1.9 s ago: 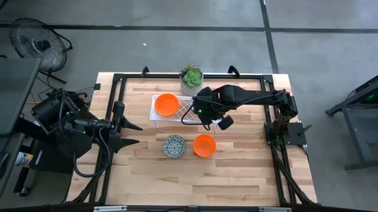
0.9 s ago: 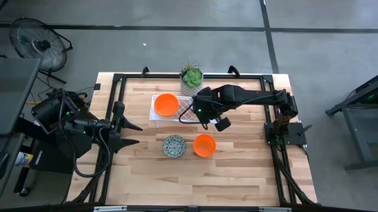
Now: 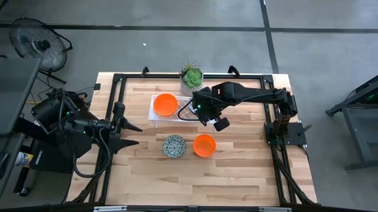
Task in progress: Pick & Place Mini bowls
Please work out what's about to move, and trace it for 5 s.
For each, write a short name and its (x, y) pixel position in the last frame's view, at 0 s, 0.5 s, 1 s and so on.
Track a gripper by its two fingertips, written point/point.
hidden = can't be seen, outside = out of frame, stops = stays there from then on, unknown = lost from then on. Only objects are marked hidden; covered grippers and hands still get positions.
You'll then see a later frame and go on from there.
robot's left gripper: (143, 131)/(139, 142) (143, 131)/(139, 142) (143, 131)/(139, 142) (143, 132)/(139, 143) (143, 132)/(139, 143) (144, 133)/(140, 143) (150, 134)/(147, 144) stops
robot's right gripper: (207, 114)/(207, 113) (208, 115)/(206, 111) (209, 114)/(207, 111) (208, 110)/(208, 106) (202, 113)/(202, 113) (204, 110)/(204, 110) (207, 110)/(207, 110) (205, 111)/(205, 111) (204, 109)/(204, 109) (199, 125)/(199, 125) (211, 144)/(211, 144)

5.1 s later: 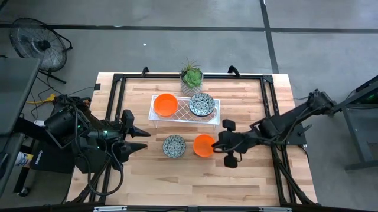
robot's right gripper: (212, 146)/(212, 146) (213, 163)/(213, 163) (214, 165)/(214, 164) (211, 163)/(209, 155) (207, 158)/(204, 150) (206, 162)/(203, 155) (213, 161)/(210, 155) (211, 159)/(209, 153) (208, 156)/(208, 154) (209, 158)/(209, 157) (210, 163)/(210, 163)

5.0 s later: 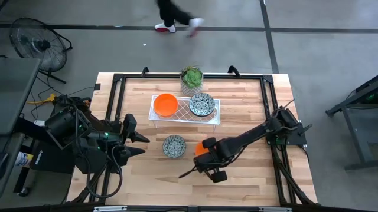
orange bowl: (206, 151) (199, 139) (193, 128) (193, 131) (195, 137) (197, 140) (197, 140) (197, 141) (194, 129) (190, 114) (186, 99)
robot's left gripper: (150, 142)/(145, 151) (150, 142)/(145, 151) (150, 139)/(146, 149) (166, 132)/(161, 141) (185, 134)/(178, 140) (189, 137)/(182, 142) (189, 139)/(186, 141) (186, 143)/(186, 143) (187, 140)/(187, 140) (181, 126)/(181, 126) (180, 111)/(180, 111)
robot's right gripper: (210, 163)/(210, 163) (204, 154)/(204, 154) (197, 140)/(197, 140) (200, 144)/(200, 144) (205, 147)/(205, 147) (209, 150)/(209, 150) (209, 152)/(209, 152) (209, 152)/(208, 150) (208, 149)/(204, 141) (221, 124)/(220, 113) (231, 115)/(233, 105)

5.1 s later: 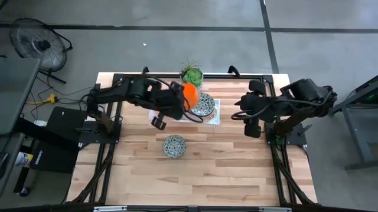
orange bowl: (185, 96) (176, 98) (167, 100) (168, 102) (169, 102) (168, 102) (168, 101) (167, 103) stops
robot's left gripper: (179, 109)/(179, 109) (159, 111)/(159, 111) (159, 110)/(159, 110) (162, 110)/(162, 110) (162, 109)/(162, 109) (161, 109)/(161, 109) (161, 109)/(161, 109) (161, 113)/(161, 113) (161, 114)/(161, 115) (163, 108)/(161, 115) (165, 107)/(163, 114)
robot's right gripper: (233, 115)/(234, 106) (235, 119)/(236, 110) (230, 125)/(231, 117) (229, 129)/(230, 120) stops

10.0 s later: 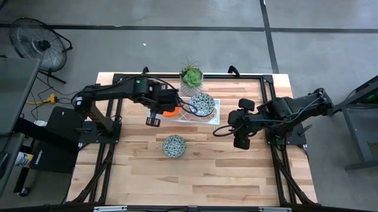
robot's left gripper: (163, 108)/(163, 108) (156, 118)/(156, 118) (148, 116)/(148, 116) (139, 135)/(139, 135) (130, 130)/(130, 130) (122, 144)/(122, 144) (113, 154)/(113, 154) (120, 145)/(120, 145) (126, 143)/(126, 143) (125, 156)/(125, 156) (130, 158)/(130, 158)
robot's right gripper: (229, 130)/(230, 122) (227, 131)/(228, 122) (228, 137)/(227, 128) (227, 151)/(225, 142) (201, 162)/(199, 153) (188, 154)/(189, 145) (185, 149)/(186, 140) (184, 153)/(184, 144) (184, 160)/(184, 151) (184, 161)/(182, 152) (184, 159)/(180, 152)

